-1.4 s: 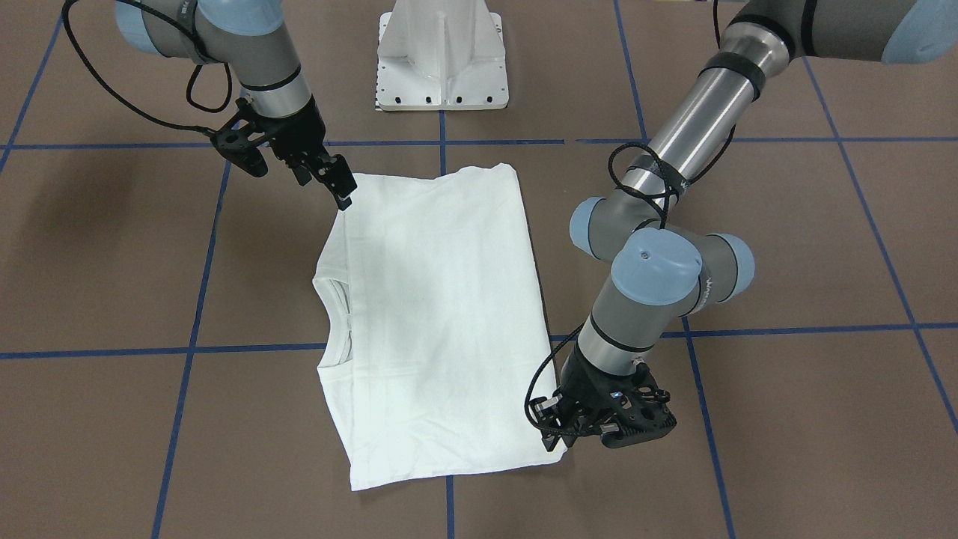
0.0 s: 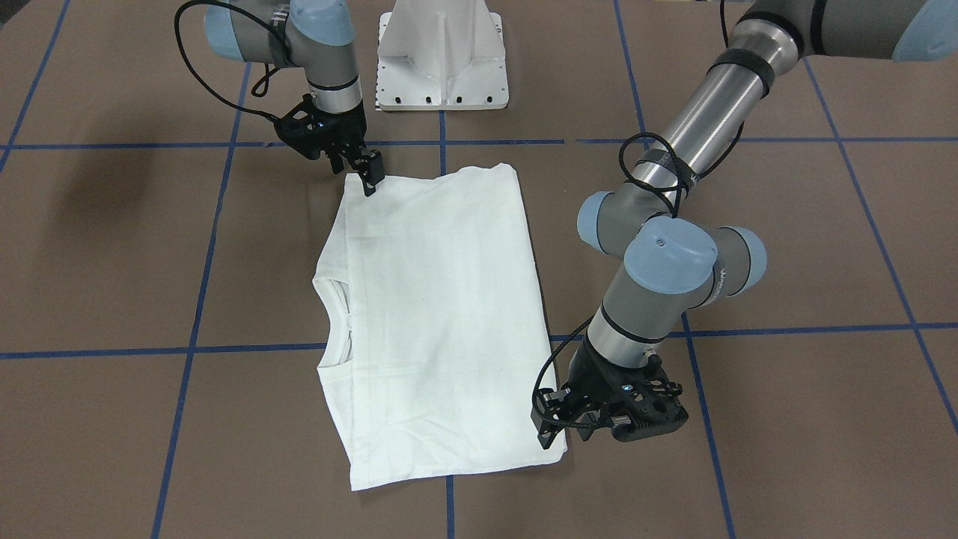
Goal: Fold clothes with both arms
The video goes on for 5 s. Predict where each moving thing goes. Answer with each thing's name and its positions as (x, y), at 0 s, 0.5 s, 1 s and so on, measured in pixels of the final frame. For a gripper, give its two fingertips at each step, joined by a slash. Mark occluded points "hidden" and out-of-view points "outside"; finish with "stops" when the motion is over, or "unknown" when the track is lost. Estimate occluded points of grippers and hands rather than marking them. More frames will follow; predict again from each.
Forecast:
white t-shirt: (436, 326) (436, 326) (436, 326) (435, 325) (435, 318) (434, 312) (432, 308) stops
robot's left gripper: (580, 438)/(543, 445) (584, 435)/(548, 442) (586, 432)/(551, 439) (584, 423)/(548, 429) (563, 333)/(532, 336) (546, 206)/(521, 209) (523, 155)/(500, 161) (521, 158)/(500, 164) (522, 163)/(503, 169) stops
robot's right gripper: (370, 193)/(341, 173) (378, 195)/(351, 177) (373, 196)/(361, 187) (370, 189)/(368, 187) (373, 175)/(371, 174) (375, 165)/(372, 164) stops

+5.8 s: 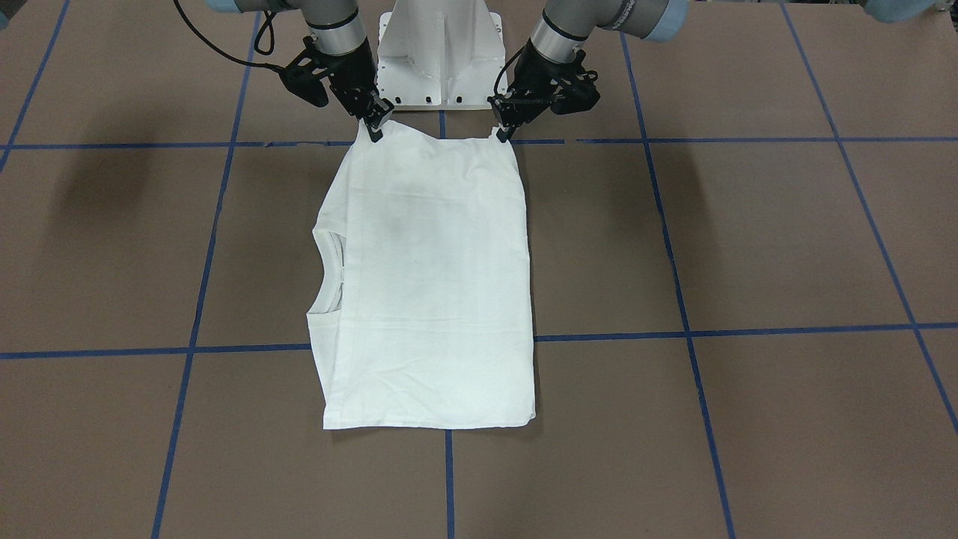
white t-shirt: (427, 281) (425, 280) (424, 279) (423, 292) (421, 313) (417, 316) stops
robot's left gripper: (500, 142)/(500, 142) (491, 86)/(491, 86) (488, 157)/(488, 157) (508, 265)/(507, 265) (520, 320)/(519, 320) (568, 360)/(537, 365) (610, 359)/(563, 359) (750, 353)/(694, 336) (939, 324)/(871, 300) outside outside
robot's right gripper: (377, 139)/(375, 138) (371, 112)/(369, 111) (346, 164)/(344, 162) (341, 249)/(339, 247) (347, 323)/(344, 320) (308, 402)/(281, 383) (206, 442)/(155, 415) (15, 389)/outside outside outside outside

